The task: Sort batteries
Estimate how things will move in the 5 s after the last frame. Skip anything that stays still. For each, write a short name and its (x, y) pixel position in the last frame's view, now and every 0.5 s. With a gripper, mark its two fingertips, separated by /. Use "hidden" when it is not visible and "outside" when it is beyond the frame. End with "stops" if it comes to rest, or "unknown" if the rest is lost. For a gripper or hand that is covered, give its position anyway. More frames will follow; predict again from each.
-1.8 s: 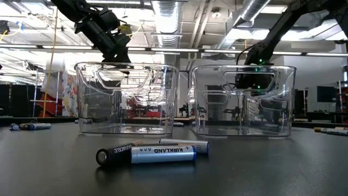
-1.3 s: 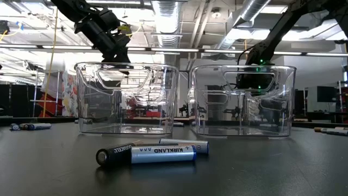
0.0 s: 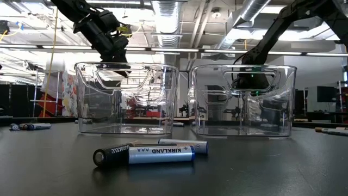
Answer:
black and copper battery: hidden hidden hidden hidden (244, 69) (235, 81) (224, 100) (220, 104) (220, 107) (219, 114) (218, 122)
robot's right gripper: (277, 130)/(281, 129) (279, 129)/(280, 129) (273, 122)/(274, 122) (259, 108)/(260, 107) (250, 75)/(251, 75) (243, 83)/(243, 83) (233, 107)/(233, 107) (231, 107)/(231, 108) (224, 108)/(224, 108) (228, 114)/(228, 114) (227, 122)/(227, 122)

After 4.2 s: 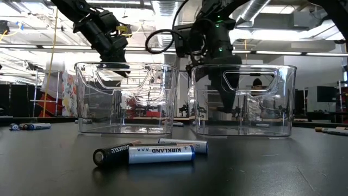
black and copper battery: (220, 109) (219, 117) (217, 125) stops
robot's right gripper: (231, 113)/(230, 113) (227, 119)/(227, 119) (227, 122)/(227, 122) (229, 116)/(228, 117) (225, 66)/(227, 68) (266, 94)/(269, 94) (265, 107)/(270, 107) (260, 120)/(267, 119) (259, 123)/(264, 123) (271, 131)/(276, 130) (274, 131)/(278, 131)

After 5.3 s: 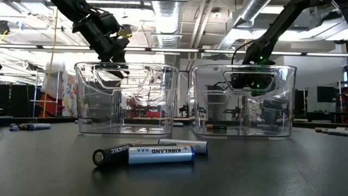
silver and blue battery: (270, 125) (267, 113) (238, 87) (209, 61) (175, 43) (142, 70) (140, 106) (146, 119) (147, 121) (148, 124) (150, 125)
robot's left gripper: (124, 77)/(128, 74) (123, 78)/(128, 74) (120, 80)/(125, 76) (115, 79)/(120, 76) (99, 59)/(102, 56) (84, 52)/(87, 49) (78, 50)/(81, 47) stops
robot's right gripper: (276, 131)/(277, 131) (271, 120)/(271, 120) (263, 87)/(264, 87) (231, 55)/(232, 56) (171, 39)/(171, 40) (139, 72)/(140, 72) (141, 113)/(142, 113) (145, 118)/(145, 118) (149, 122)/(150, 122) (149, 122)/(150, 122) (148, 68)/(151, 71)

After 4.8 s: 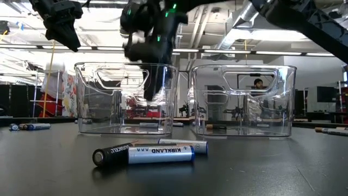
silver and blue battery: (149, 125) (151, 125) (153, 124) (155, 124) stops
silver and blue battery: (263, 125) (263, 125) (263, 125) (263, 125) (263, 125) (263, 125) (263, 124) (257, 113) (221, 77) (186, 41) (149, 32)
robot's left gripper: (77, 51)/(80, 47) (77, 51)/(80, 47) (80, 50)/(83, 46) (97, 52)/(102, 48) (101, 64)/(106, 61) (105, 62)/(110, 58) (105, 62)/(110, 58) (105, 62)/(110, 58) (104, 62)/(109, 58) (98, 43)/(100, 40) (82, 44)/(83, 40)
robot's right gripper: (147, 101)/(150, 102) (168, 38)/(171, 40) (218, 53)/(221, 55) (264, 88)/(269, 89) (261, 109)/(267, 109) (264, 131)/(271, 130) (263, 129)/(264, 129) (267, 116)/(267, 116) (252, 61)/(252, 62) (197, 28)/(197, 28) (149, 27)/(149, 27)

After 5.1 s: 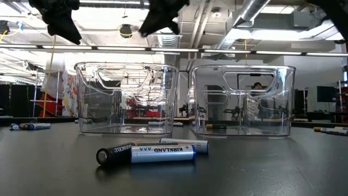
silver and blue battery: (142, 34) (128, 93) (141, 111) (143, 114) (143, 122) (143, 125) stops
robot's left gripper: (80, 44)/(81, 40) (77, 41)/(78, 37) (77, 39)/(77, 33) (76, 37)/(75, 30) (74, 38)/(72, 30) (78, 38)/(77, 31) (98, 58)/(100, 54) (105, 80)/(108, 78) (105, 84)/(108, 82) stops
robot's right gripper: (142, 32)/(142, 33) (127, 90)/(128, 91) (143, 112)/(143, 112) (145, 114)/(147, 115) (144, 104)/(148, 105) (158, 43)/(161, 46) (191, 58)/(193, 59) (217, 80)/(219, 81) (221, 88)/(223, 89) (219, 88)/(220, 89) (217, 87)/(219, 89)

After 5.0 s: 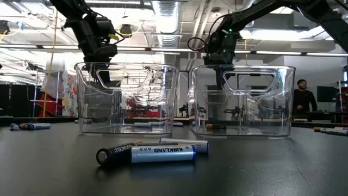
robot's left gripper: (105, 84)/(108, 82) (105, 84)/(108, 82) (105, 84)/(108, 82) (107, 83)/(112, 81) (106, 83)/(112, 81) (103, 88)/(107, 87) (97, 93)/(98, 93) (91, 104)/(91, 104) (83, 113)/(82, 113) (84, 116)/(83, 116) (85, 117)/(83, 116)
robot's right gripper: (217, 87)/(219, 89) (217, 87)/(219, 89) (217, 87)/(219, 89) (225, 87)/(228, 88) (226, 73)/(229, 75) (243, 67)/(246, 69) (244, 68)/(246, 70) (242, 67)/(245, 70) (239, 65)/(242, 68) stops

